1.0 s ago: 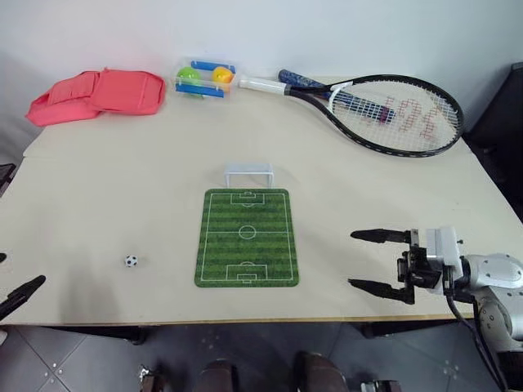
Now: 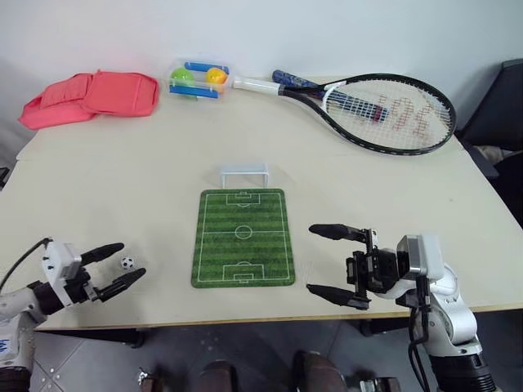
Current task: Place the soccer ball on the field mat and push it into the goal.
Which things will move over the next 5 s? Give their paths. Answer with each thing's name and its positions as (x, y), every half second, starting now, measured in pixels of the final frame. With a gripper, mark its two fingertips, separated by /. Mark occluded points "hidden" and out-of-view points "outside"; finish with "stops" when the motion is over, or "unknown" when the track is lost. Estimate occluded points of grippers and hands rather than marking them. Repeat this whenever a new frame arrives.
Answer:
small black-and-white soccer ball: (130, 262) (148, 251) (216, 234) (249, 269) (252, 269) (252, 269) (252, 269) (252, 269) hidden (255, 206) (253, 182)
left gripper: (124, 245)/(145, 270) (153, 240)/(164, 256) (228, 226)/(231, 241) (259, 263)/(262, 279) (257, 262)/(260, 283) (238, 259)/(241, 285) (218, 279)/(220, 300) (244, 278)/(246, 289) (266, 249)/(268, 253) (223, 210)/(226, 214) (145, 227)/(149, 231)
right gripper: (309, 229)/(306, 286) (316, 227)/(310, 281) (333, 238)/(328, 292) (348, 246)/(340, 295) (350, 251)/(341, 301) (345, 251)/(337, 301) (345, 249)/(337, 298) (347, 254)/(341, 303) (351, 243)/(338, 288) (363, 209)/(336, 241) (359, 206)/(333, 238)

